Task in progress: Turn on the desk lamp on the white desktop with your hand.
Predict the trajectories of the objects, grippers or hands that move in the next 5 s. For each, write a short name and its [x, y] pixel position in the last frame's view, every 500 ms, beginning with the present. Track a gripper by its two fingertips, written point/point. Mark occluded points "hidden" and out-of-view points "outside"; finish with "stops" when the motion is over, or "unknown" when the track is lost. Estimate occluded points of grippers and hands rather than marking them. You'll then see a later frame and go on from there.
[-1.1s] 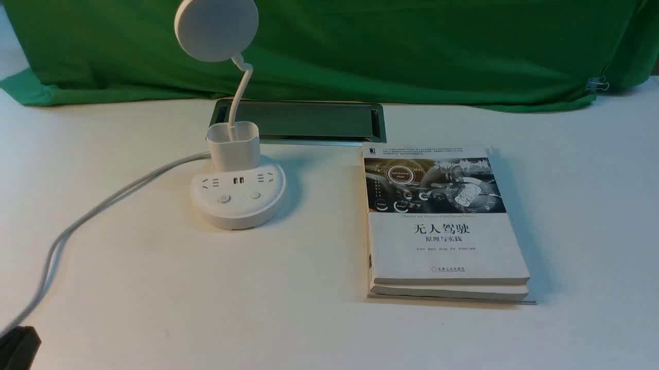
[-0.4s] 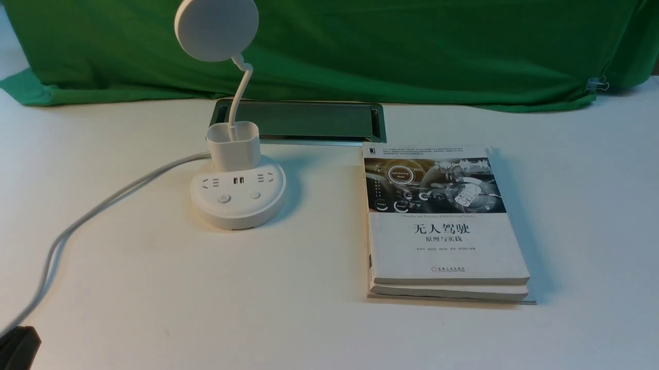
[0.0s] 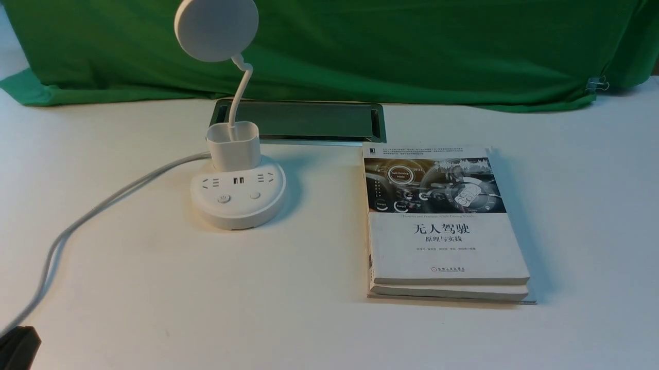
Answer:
robot's left gripper: [28, 326]/[31, 327] outside outside [117, 211]/[119, 211] [254, 201]/[256, 201] [260, 172]/[261, 172] [265, 180]/[267, 180] [263, 171]/[264, 172] [263, 181]/[264, 182] [270, 175]/[271, 175] [261, 180]/[263, 180]

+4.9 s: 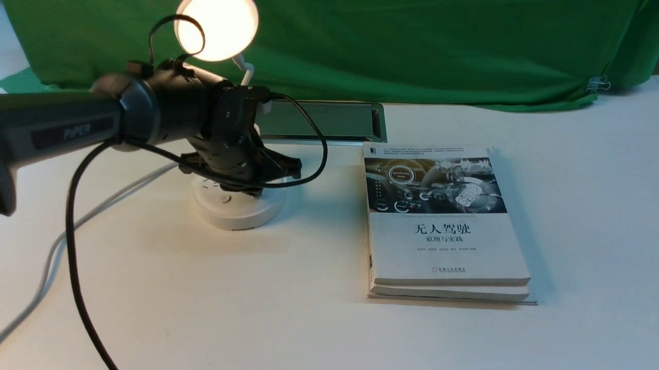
robot's left gripper: [263, 177]/[264, 177] [263, 201]/[264, 201] [250, 189]/[252, 190] [126, 281]/[128, 282] [71, 266]/[74, 267] [20, 309]/[23, 309] [35, 329]/[38, 329] stops

